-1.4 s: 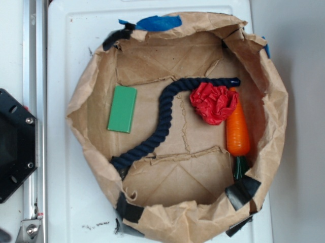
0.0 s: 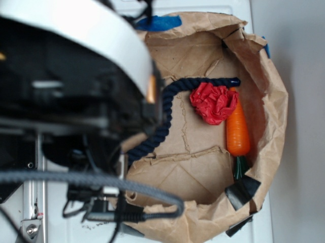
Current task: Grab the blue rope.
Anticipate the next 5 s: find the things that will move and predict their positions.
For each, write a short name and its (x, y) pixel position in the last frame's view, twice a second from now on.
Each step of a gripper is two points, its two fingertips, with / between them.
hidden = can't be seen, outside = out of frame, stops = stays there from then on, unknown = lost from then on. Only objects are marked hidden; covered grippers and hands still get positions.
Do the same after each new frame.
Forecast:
dark blue rope: (166, 114) (166, 114) (166, 114) (166, 114) (166, 114) (166, 114) (166, 114) (166, 114) (166, 114) (169, 114) (173, 114)
black robot gripper: (99, 114)/(101, 177) (114, 116)/(113, 177) (130, 118)/(126, 177) (157, 109)/(155, 160) (166, 106)/(174, 149) (166, 107)/(178, 147) (163, 108)/(176, 145) (158, 109)/(171, 142) (148, 113)/(163, 144) (151, 118)/(172, 145) (159, 112)/(181, 137)

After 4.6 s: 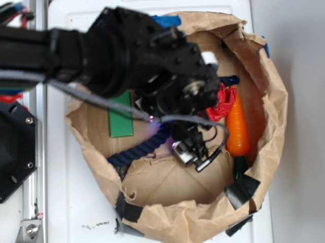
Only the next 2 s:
crumpled red paper: (213, 101) (210, 104) (211, 105) (211, 105) (218, 112)
black robot gripper: (152, 119)/(174, 145) (159, 113)/(179, 136) (160, 115)/(173, 130) (160, 114)/(168, 126) (164, 110)/(162, 124)

